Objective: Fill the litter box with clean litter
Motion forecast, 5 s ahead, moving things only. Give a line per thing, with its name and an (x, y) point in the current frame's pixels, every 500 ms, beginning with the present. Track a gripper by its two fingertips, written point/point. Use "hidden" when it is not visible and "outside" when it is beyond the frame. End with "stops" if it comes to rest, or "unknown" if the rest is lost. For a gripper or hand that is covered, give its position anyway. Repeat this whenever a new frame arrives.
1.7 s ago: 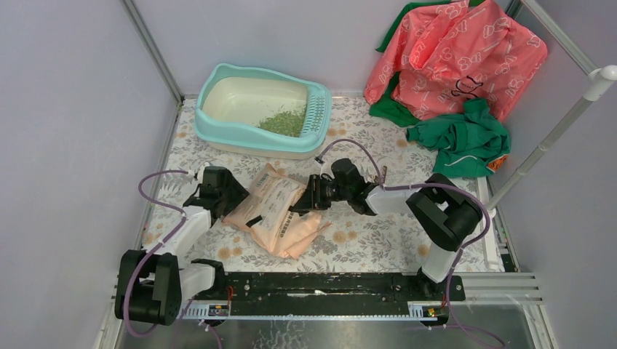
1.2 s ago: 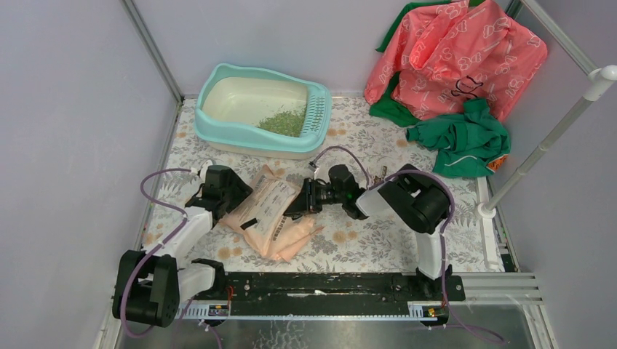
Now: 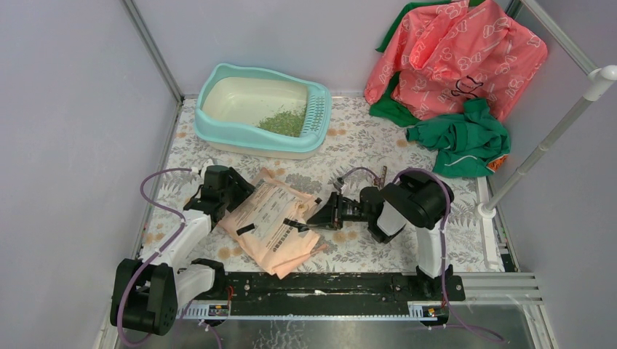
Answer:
metal scoop: (301, 223) (310, 221) (317, 221) (323, 221) (328, 217) (329, 213) (328, 196) (326, 168) (324, 139) (307, 118) (293, 98)
robot's right gripper: (307, 221)/(308, 223) (324, 220)/(325, 222) (338, 221)/(339, 223) (347, 221)/(348, 224) (353, 216)/(353, 218) (355, 214)/(355, 216) (359, 222)/(360, 223) (360, 226)/(360, 228) (355, 161)/(355, 164) (324, 83)/(326, 86) (308, 109)/(313, 109)

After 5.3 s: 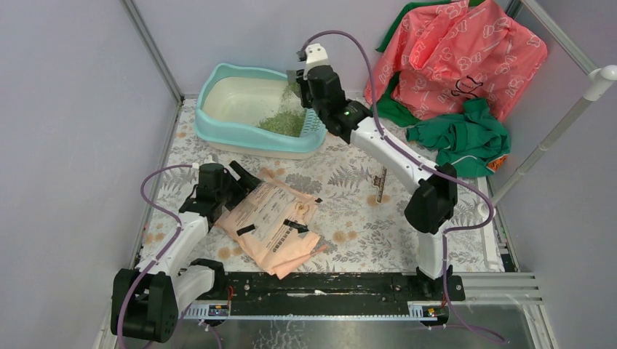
metal scoop: (293, 82) hidden (342, 147) (342, 218) (330, 218) (318, 216) (308, 210) hidden hidden hidden hidden
robot's right gripper: (303, 89)/(309, 87) (298, 103)/(303, 100) (357, 149)/(363, 148) (359, 218)/(364, 217) (347, 212)/(351, 211) (336, 217)/(339, 218) (315, 209)/(319, 210) (300, 211)/(304, 211) (284, 213)/(288, 213) (276, 216)/(278, 216) (289, 214)/(291, 215)

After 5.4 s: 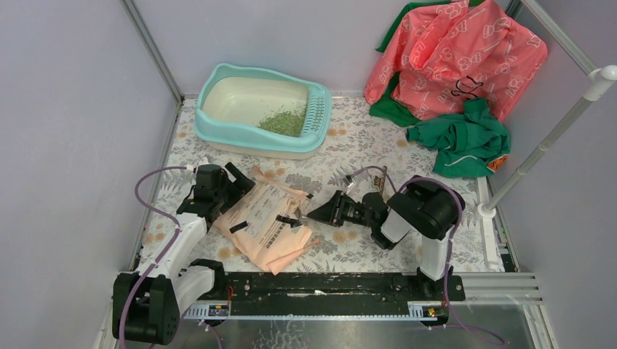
metal scoop: (298, 214) (311, 214) (314, 210) (312, 198) (307, 195) hidden hidden hidden hidden hidden (308, 216)
robot's left gripper: (236, 198)/(253, 182) (236, 198)/(253, 182) (236, 198)/(253, 182) (235, 197)/(252, 182) (225, 199)/(242, 181) (224, 206)/(239, 189) (225, 206)/(240, 189) (227, 205)/(242, 188) stops
robot's right gripper: (308, 214)/(309, 215) (330, 214)/(332, 216) (336, 211)/(337, 212) (330, 199)/(332, 200) (320, 198)/(324, 199) (307, 195)/(311, 196) (285, 194)/(288, 195) (276, 196)/(279, 197) (279, 204)/(281, 205) (299, 215)/(301, 216) (325, 217)/(327, 219)

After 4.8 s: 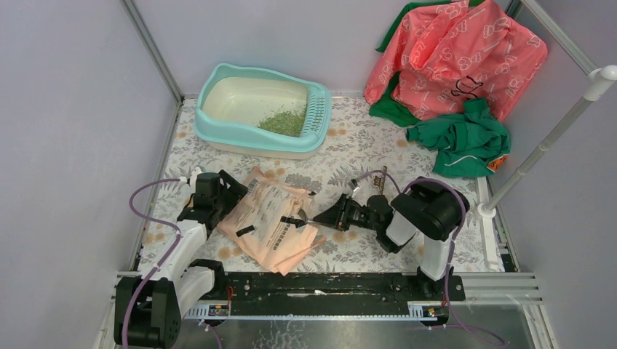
metal scoop: (300, 216) (315, 216) (322, 215) (324, 212) (324, 213) (325, 213) (326, 209) (325, 204) (319, 178) (304, 130) (287, 94)
robot's right gripper: (313, 218)/(315, 219) (335, 216)/(337, 217) (346, 214)/(347, 216) (348, 213)/(349, 214) (348, 214)/(349, 216) (350, 214)/(350, 216) (352, 212)/(352, 214) (352, 211)/(352, 213) (347, 181)/(347, 183) (331, 116)/(332, 119) (302, 91)/(306, 93)

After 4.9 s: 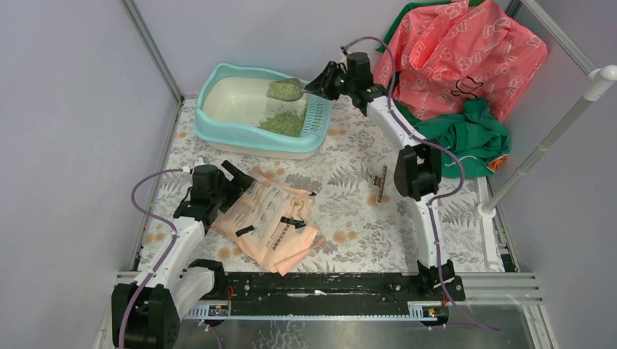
metal scoop: (289, 90) (279, 108) hidden hidden (393, 104) (383, 115) (366, 124) stops
robot's left gripper: (237, 195)/(253, 178) (237, 195)/(252, 178) (237, 194)/(252, 178) (236, 194)/(252, 178) (236, 194)/(251, 177) (240, 192)/(256, 176) (243, 192)/(258, 176) (243, 190)/(258, 174) (241, 189)/(256, 173) (224, 189)/(241, 171) (219, 195)/(235, 177)
robot's right gripper: (305, 89)/(309, 91) (291, 124)/(296, 124) (277, 106)/(283, 104) (293, 107)/(298, 104) (396, 86)/(402, 87) (395, 128)/(399, 130) (375, 127)/(378, 130) (372, 126)/(382, 136) (389, 125)/(404, 135) (293, 163)/(310, 158) (266, 183)/(279, 172)

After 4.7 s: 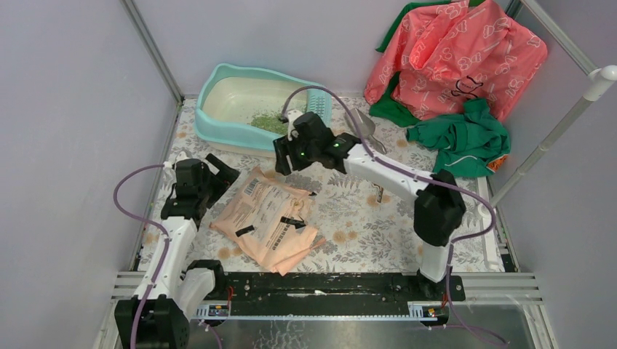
peach litter bag: (267, 220) (267, 222) (265, 222) (269, 223) (272, 223) (274, 223) (275, 223) (276, 222) (278, 221) (284, 222) (287, 222)
robot's left gripper: (220, 190)/(237, 171) (219, 197)/(235, 178) (219, 198)/(235, 179) (231, 205)/(247, 187) (246, 217)/(263, 201) (255, 227)/(272, 211) (254, 232)/(272, 216) (253, 237)/(271, 222) (257, 243)/(276, 228) (273, 242)/(293, 230) (272, 237)/(292, 225)
robot's right gripper: (278, 168)/(293, 161) (262, 193)/(274, 182) (283, 220)/(291, 212) (283, 213)/(293, 204) (271, 172)/(277, 169) (275, 192)/(280, 189) (283, 197)/(287, 194) (295, 201)/(300, 198) (302, 201)/(306, 198) (322, 203)/(330, 199) (332, 206)/(343, 201)

